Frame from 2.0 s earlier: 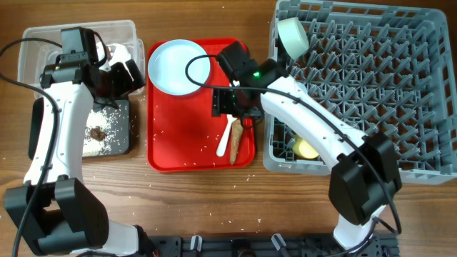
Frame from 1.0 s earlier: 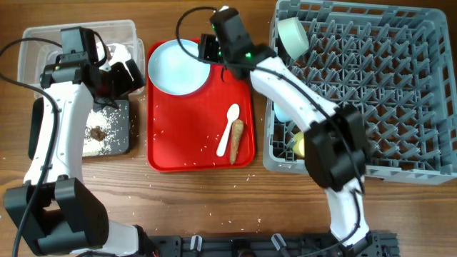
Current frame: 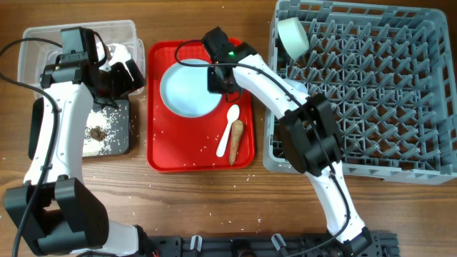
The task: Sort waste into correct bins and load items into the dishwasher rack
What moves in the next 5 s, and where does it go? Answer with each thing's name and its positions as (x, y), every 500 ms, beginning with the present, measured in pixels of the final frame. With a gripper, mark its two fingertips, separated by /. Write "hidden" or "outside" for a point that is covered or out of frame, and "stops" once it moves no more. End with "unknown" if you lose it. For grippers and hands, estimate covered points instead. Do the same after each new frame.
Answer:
light blue plate: (191, 88) (238, 76) (286, 64) (333, 51) (334, 49) stops
brownish carrot: (236, 141) (236, 141) (236, 141) (236, 141) (236, 141) (236, 141) (236, 141) (236, 141) (236, 141) (230, 127) (202, 117)
robot's left gripper: (113, 96)/(143, 79) (112, 96)/(143, 79) (113, 96)/(143, 79) (113, 96)/(143, 79) (113, 96)/(143, 79) (113, 96)/(143, 79) (139, 85)/(167, 71) (219, 124)/(243, 132) (232, 134)/(249, 142) (236, 140)/(238, 141) (124, 81)/(126, 80)
robot's right gripper: (222, 89)/(222, 89) (287, 42)/(288, 42) (391, 37)/(392, 37) (338, 49)/(374, 45) (316, 23)/(360, 26) (223, 101)/(247, 101) (295, 63)/(335, 72) (314, 62)/(356, 72) (315, 63)/(357, 72) (314, 62)/(357, 71) (253, 66)/(289, 74)

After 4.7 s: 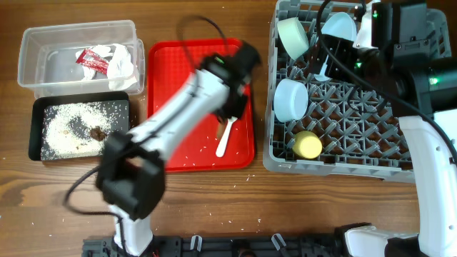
brownish carrot: (225, 116) (187, 118) (150, 119) (112, 120) stops
white plastic spoon: (228, 129) (228, 129) (228, 129) (228, 129) (226, 128) (236, 105) (268, 82) (291, 103) (314, 124) (318, 128) (318, 128)
robot's left gripper: (227, 114)/(229, 115) (101, 91)/(103, 89) (106, 124)/(121, 107) (94, 103)/(114, 81) (102, 101)/(130, 76) stops
robot's right gripper: (309, 52)/(349, 62) (223, 93)/(254, 98) (220, 118)/(248, 124) (218, 124)/(236, 128) (224, 131)/(225, 131) (225, 114)/(226, 114) (329, 74)/(330, 74) (342, 88)/(356, 106) (351, 91)/(386, 108) (377, 106)/(417, 123) (331, 128)/(364, 130)

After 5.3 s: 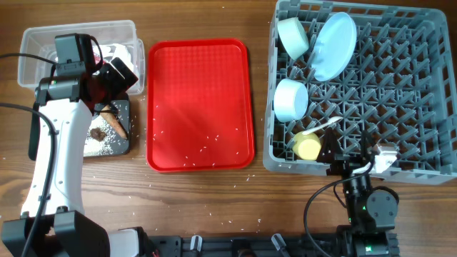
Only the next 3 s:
robot's left gripper: (102, 101)/(130, 76) (102, 101)/(130, 76) (87, 78)/(122, 60) (111, 133)/(147, 130) (111, 137)/(148, 134) stops

